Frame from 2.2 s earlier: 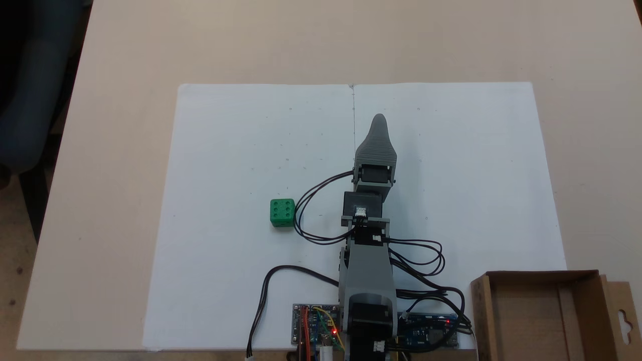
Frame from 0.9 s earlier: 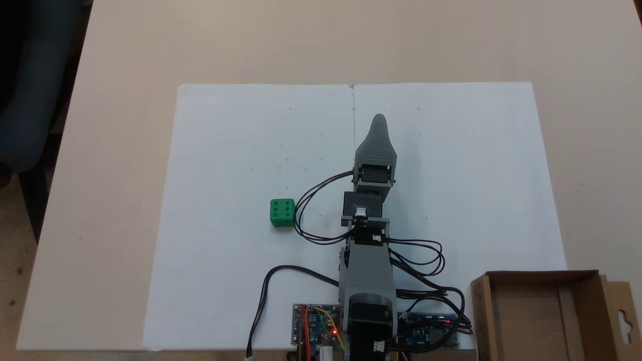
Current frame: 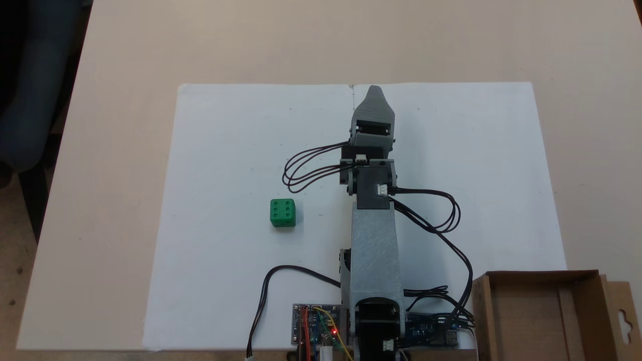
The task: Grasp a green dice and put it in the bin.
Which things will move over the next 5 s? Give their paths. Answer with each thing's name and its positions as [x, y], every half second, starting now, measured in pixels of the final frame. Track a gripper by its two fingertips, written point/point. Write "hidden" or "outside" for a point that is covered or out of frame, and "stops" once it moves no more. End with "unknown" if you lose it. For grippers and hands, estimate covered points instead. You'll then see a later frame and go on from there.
grey robot gripper: [375, 87]/[375, 94] [338, 168]/[338, 174] [329, 185]/[329, 191] [322, 196]/[322, 202] [306, 195]/[306, 204] [296, 196]/[296, 211] [289, 198]/[288, 220] [285, 197]/[284, 222] stops

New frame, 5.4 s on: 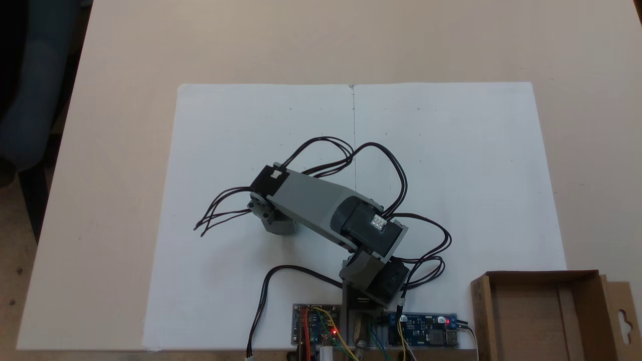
grey robot gripper: [284, 200]/[283, 226] [284, 205]/[283, 225] [295, 190]/[295, 209] [352, 123]/[353, 140] [485, 201]/[476, 209] [589, 274]/[572, 276] [585, 320]/[564, 318] [601, 313]/[566, 312] [622, 238]/[590, 245] [548, 125]/[533, 140] [415, 89]/[412, 105]

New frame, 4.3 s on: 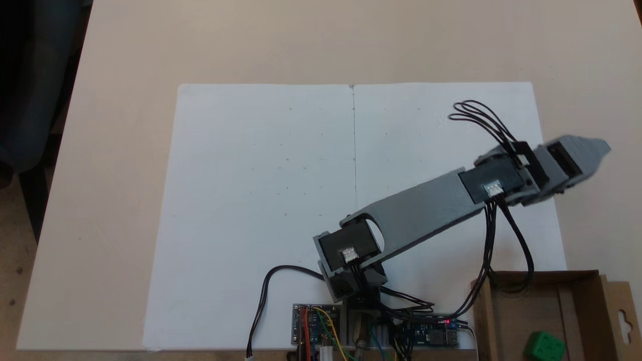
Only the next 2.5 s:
grey robot gripper: [609, 146]/[588, 160] [458, 93]/[451, 110] [379, 109]/[378, 121] [365, 137]/[365, 145] [365, 128]/[365, 136] [366, 116]/[366, 124]

